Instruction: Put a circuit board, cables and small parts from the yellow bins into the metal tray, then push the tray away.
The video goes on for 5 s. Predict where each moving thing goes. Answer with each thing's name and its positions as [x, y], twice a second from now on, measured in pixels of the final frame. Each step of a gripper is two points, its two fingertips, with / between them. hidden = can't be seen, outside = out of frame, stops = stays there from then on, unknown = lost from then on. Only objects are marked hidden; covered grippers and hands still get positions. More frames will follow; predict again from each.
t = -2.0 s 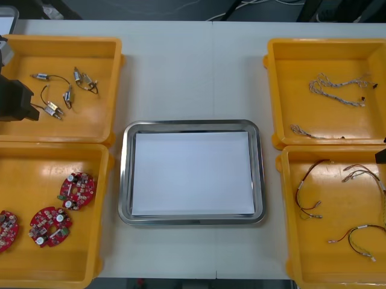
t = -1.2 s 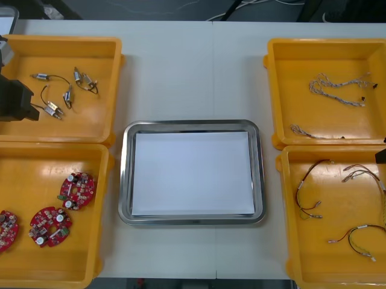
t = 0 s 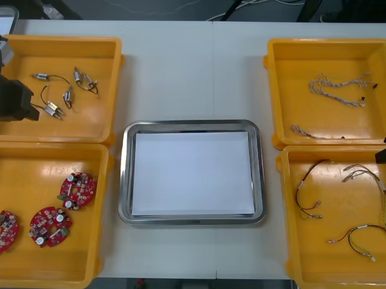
robot's right gripper: [377, 161]/outside [377, 161]/outside [377, 161]/outside [377, 161]/outside [377, 161]/outside [377, 161]/outside [377, 161]/outside [377, 161]/outside [377, 161]/outside [377, 161]/outside [377, 169]/outside

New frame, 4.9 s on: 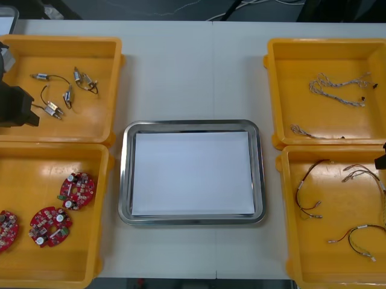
red, black and yellow cable: [364, 240] [364, 240] [364, 240] [364, 240] [364, 240] [364, 240] [364, 240] [365, 240] [367, 238] [372, 229] [381, 211]
robot's left gripper: [36, 123]/[12, 124] [31, 123]/[6, 125] [13, 141]/outside outside outside outside outside outside outside outside [11, 212]/outside
robot's right gripper: [377, 166]/outside [375, 178]/outside [377, 194]/outside [363, 203]/[382, 220] [352, 214]/[369, 231] [349, 220]/[365, 237] [349, 219]/[365, 235] [353, 223]/[361, 231] [357, 226]/[357, 227] [364, 224]/[365, 224] outside

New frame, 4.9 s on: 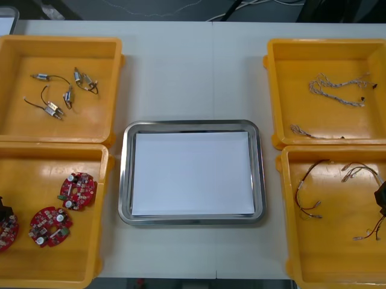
round red circuit board: [2, 231] [2, 231] [2, 231] [4, 225] [17, 210] [27, 203] stops
red, black and yellow cable: [381, 217] [382, 190] [379, 164] [372, 155] [367, 156] [355, 157] [346, 158] [340, 157] stops
red, black and yellow cable: [370, 187] [368, 179] [365, 172] [356, 181] [353, 189] stops
robot's left gripper: [10, 212]/outside [9, 213]/outside [5, 217]/[0, 220] [7, 212]/[2, 215] [23, 195]/[18, 197] [36, 188]/[32, 190] [43, 188]/[25, 196] [35, 188]/[16, 197] [14, 173]/outside [2, 177]/outside [1, 178]/outside
robot's right gripper: [384, 214]/[385, 214] outside [380, 159]/[381, 159] [369, 151]/[370, 151] [367, 151]/[368, 151] [350, 154]/[351, 154] [335, 155]/[336, 155] [333, 152]/[334, 152] stops

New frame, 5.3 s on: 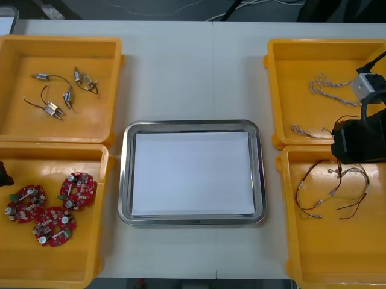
round red circuit board: [26, 204] [26, 204] [26, 204] [26, 204] [25, 204] [24, 205] [17, 204] [10, 199] [24, 174] [72, 156] [124, 156]
robot's left gripper: [11, 182]/outside [19, 186]/outside [18, 190]/outside [19, 192]/[0, 203] [21, 194]/[5, 202] [14, 198]/[12, 199] [6, 197]/[4, 198] outside [13, 164]/[10, 165] [63, 141]/[61, 141] [117, 142]/[115, 143]

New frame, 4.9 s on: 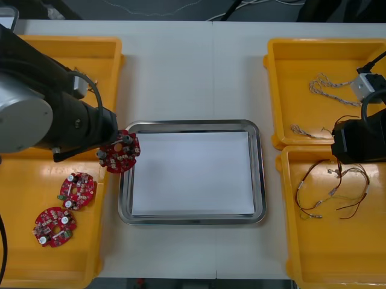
round red circuit board: [119, 152] [145, 175] [151, 182] [156, 182] [155, 186] stops
red, black and yellow cable: [340, 157] [340, 157] [340, 157] [340, 157] [340, 157] [340, 157] [340, 157] [340, 157] [344, 157] [326, 161] [299, 164]
robot's left gripper: [107, 140]/[105, 141] [137, 161]/[135, 161] [143, 169]/[141, 169] [149, 168]/[147, 168] [148, 173]/[146, 173] [145, 174]/[141, 174] [155, 172]/[136, 173] [148, 166]/[128, 170] [108, 131]/[87, 138] [61, 117]/[39, 122] [42, 105]/[21, 113]
robot's right gripper: [334, 152]/[334, 152] [334, 152]/[334, 152] [334, 152]/[334, 152] [334, 152]/[334, 152] [334, 152]/[334, 152] [334, 152]/[334, 152] [334, 152]/[334, 152] [334, 152]/[334, 152] [339, 152]/[339, 152] [323, 160]/[323, 160] [296, 164]/[296, 164]

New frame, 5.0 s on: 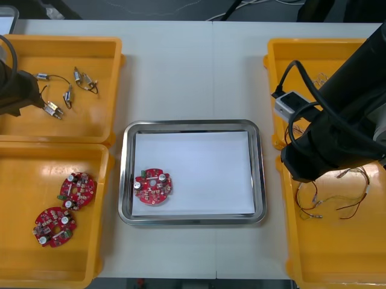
red, black and yellow cable: [299, 164] [276, 167] [248, 172] [230, 182] [222, 187] stops
small silver part with wire: [46, 110] [46, 110] [46, 110] [46, 110] [46, 110] [47, 110] [47, 110] [48, 111] [50, 113] [42, 110] [34, 108]
robot's left gripper: [42, 105]/[21, 113] [27, 92]/[7, 100] [19, 82]/[0, 93] [28, 78]/[11, 90] [24, 80]/[7, 91] [28, 88]/[11, 98] [33, 94]/[22, 101] [31, 100]/[31, 101] [28, 102]/[27, 102] [18, 97]/[17, 98] [11, 97]/[10, 97]
robot's right gripper: [296, 164]/[296, 164] [273, 163]/[273, 163] [251, 176]/[251, 176] [228, 191]/[228, 191] [221, 199]/[221, 198] [217, 202]/[218, 190] [219, 204]/[220, 184] [226, 186]/[234, 166] [245, 156]/[264, 146] [277, 140]/[301, 139] [322, 126]/[347, 130]

